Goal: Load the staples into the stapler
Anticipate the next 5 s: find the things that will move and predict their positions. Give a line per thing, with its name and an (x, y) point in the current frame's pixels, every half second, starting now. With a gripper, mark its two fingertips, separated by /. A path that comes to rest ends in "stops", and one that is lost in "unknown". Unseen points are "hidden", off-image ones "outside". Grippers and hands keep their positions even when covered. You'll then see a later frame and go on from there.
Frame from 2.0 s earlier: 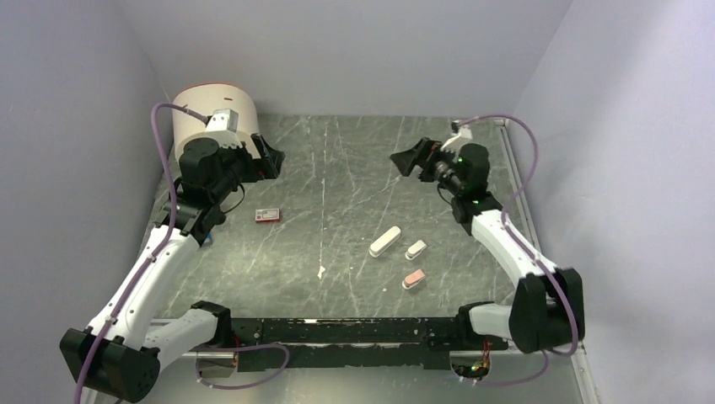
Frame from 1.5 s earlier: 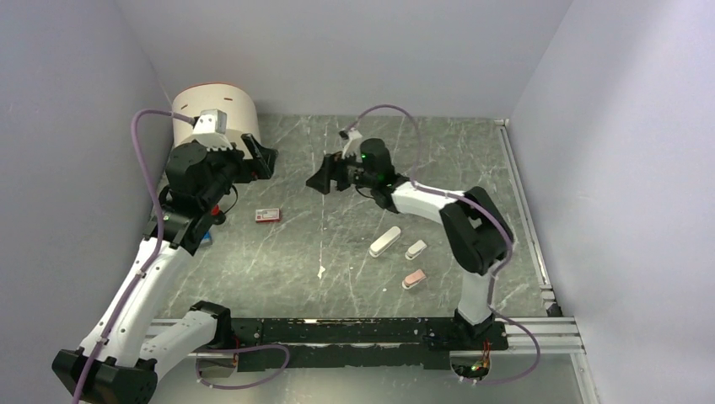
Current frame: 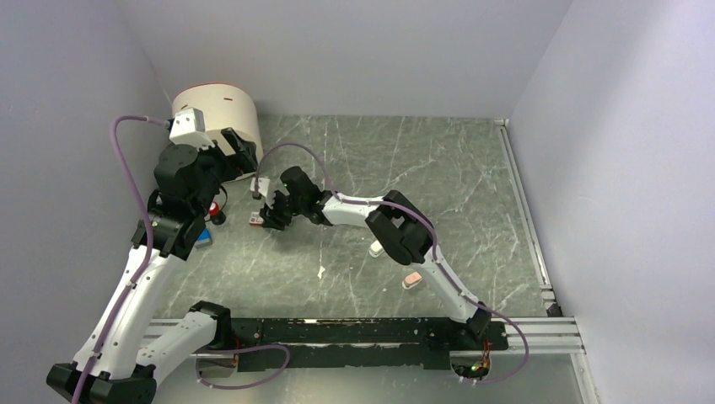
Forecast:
red and white staple box sleeve: (261, 219) (274, 218) (314, 209) (316, 210) (315, 211) (314, 216) (312, 219) stops
robot's left gripper: (218, 152)/(252, 143) (228, 153)/(261, 144) (257, 170)/(283, 158) (267, 205)/(287, 191) (289, 214)/(302, 206) (299, 220)/(305, 216) (300, 217)/(304, 215) (302, 221)/(305, 219) stops
robot's right gripper: (263, 225)/(265, 214) (277, 223)/(279, 213) (319, 215)/(319, 204) (317, 217)/(317, 206) (316, 218)/(315, 208) (315, 223)/(314, 211) (311, 225)/(310, 215) (311, 225)/(310, 215) (310, 226)/(309, 215) (305, 230)/(304, 218) (323, 225)/(324, 205)

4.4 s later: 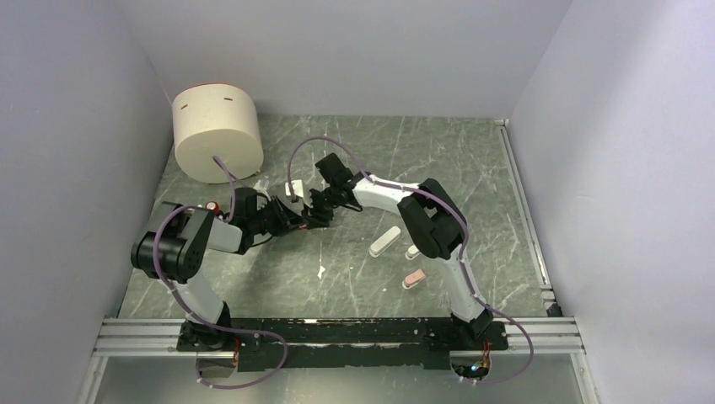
red and white staple box sleeve: (305, 222) (309, 223) (314, 221) (313, 219) (313, 219) (307, 219) (290, 218) (279, 217) stops
robot's left gripper: (305, 223)/(307, 221) (305, 226)/(308, 223) (304, 225)/(308, 221) (304, 217)/(307, 215) (303, 219)/(306, 216) (301, 218)/(301, 218) (280, 216)/(280, 216) (262, 224)/(271, 214) (258, 209)/(270, 200) (265, 205)/(280, 199) (263, 206)/(279, 200)
robot's right gripper: (306, 229)/(305, 218) (314, 230)/(314, 210) (330, 225)/(330, 205) (327, 224)/(325, 210) (327, 224)/(325, 211) (327, 223)/(326, 213) (326, 220)/(325, 210) (325, 219)/(327, 200) (321, 186)/(333, 173) (319, 202)/(336, 196) (327, 206)/(339, 203)

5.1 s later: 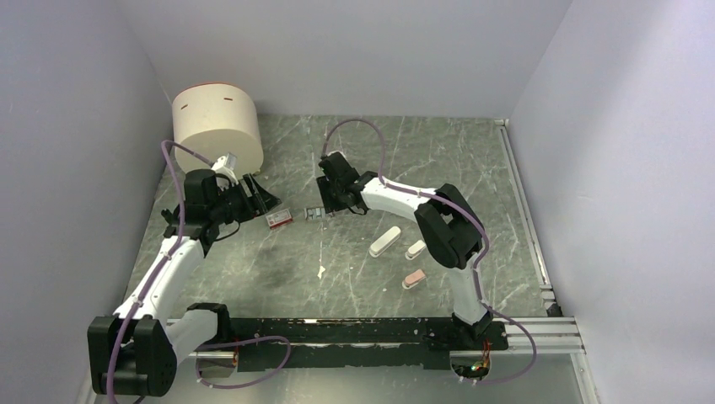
robot's left gripper: (264, 207)/(280, 201) (262, 209)/(278, 202) (261, 209)/(277, 203) (261, 210)/(277, 203) (261, 211)/(277, 204) (261, 211)/(278, 205) (262, 212)/(278, 205) (284, 213)/(303, 211) (289, 204)/(311, 206) (290, 209)/(313, 211) (289, 214)/(313, 215)
robot's right gripper: (327, 207)/(340, 203) (337, 207)/(343, 206) (334, 208)/(337, 207) (336, 209)/(338, 209) (332, 209)/(335, 208) (331, 205)/(331, 205) (332, 200)/(338, 201) (361, 183)/(382, 187) (375, 231)/(400, 238) (374, 236)/(396, 249) (377, 235)/(393, 245)

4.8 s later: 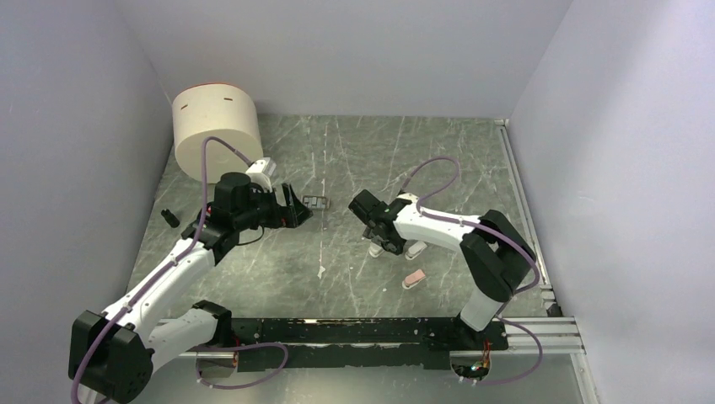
long white stapler: (384, 241) (381, 240) (366, 228) stops
robot's left gripper: (287, 211)/(311, 213) (293, 216)/(315, 217) (294, 223)/(316, 222) (293, 220)/(316, 219) (298, 223)/(319, 220) (309, 227)/(327, 224) (325, 236)/(339, 233) (351, 246)/(361, 245) (356, 245)/(361, 244) stops
robot's right gripper: (376, 236)/(393, 246) (376, 237)/(387, 242) (354, 224)/(371, 227) (355, 225)/(377, 226) (359, 235)/(370, 235) (358, 236)/(371, 236) (362, 235)/(371, 235) stops

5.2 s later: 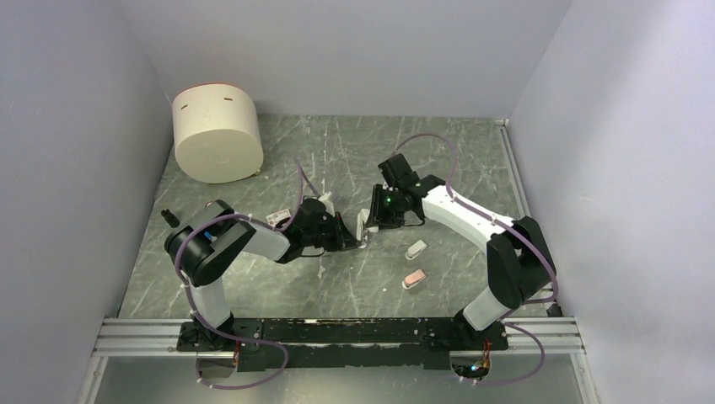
robot's left gripper: (358, 245)/(359, 245) (359, 244)/(359, 244) (359, 244)/(359, 244) (358, 244)/(359, 244) (355, 244)/(357, 243) (353, 243)/(358, 242) (352, 243)/(356, 242) (343, 244)/(348, 242) (330, 221)/(337, 221) (308, 190)/(323, 192) (303, 192)/(321, 195)
robot's right gripper: (369, 225)/(378, 226) (373, 200)/(382, 201) (371, 186)/(380, 187) (370, 184)/(378, 185) (368, 190)/(378, 191) (367, 194)/(381, 195) (362, 192)/(378, 193) (359, 185)/(378, 186) (387, 184)/(405, 188) (395, 224)/(412, 229) (404, 237)/(421, 243)

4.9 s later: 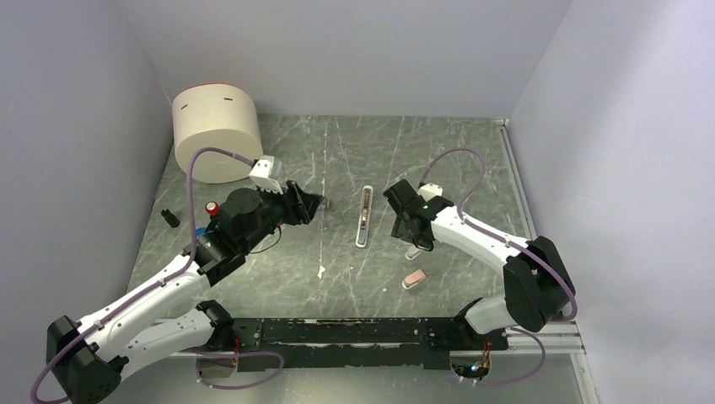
small white stapler: (416, 249) (416, 249) (413, 247) (411, 246) (411, 247) (409, 242) (411, 234) (413, 228) stops
robot's left gripper: (303, 192)/(321, 195) (299, 198)/(319, 200) (313, 210)/(338, 212) (332, 220)/(355, 221) (338, 222)/(360, 223) (376, 242)/(388, 243) (391, 239)/(402, 239) (400, 233)/(409, 233) (403, 230)/(408, 231) stops
robot's right gripper: (402, 235)/(419, 241) (408, 247)/(423, 255) (408, 245)/(415, 248) (402, 244)/(415, 248) (405, 246)/(412, 248) (405, 242)/(411, 246) (409, 234)/(415, 237) (410, 230)/(415, 234) stops

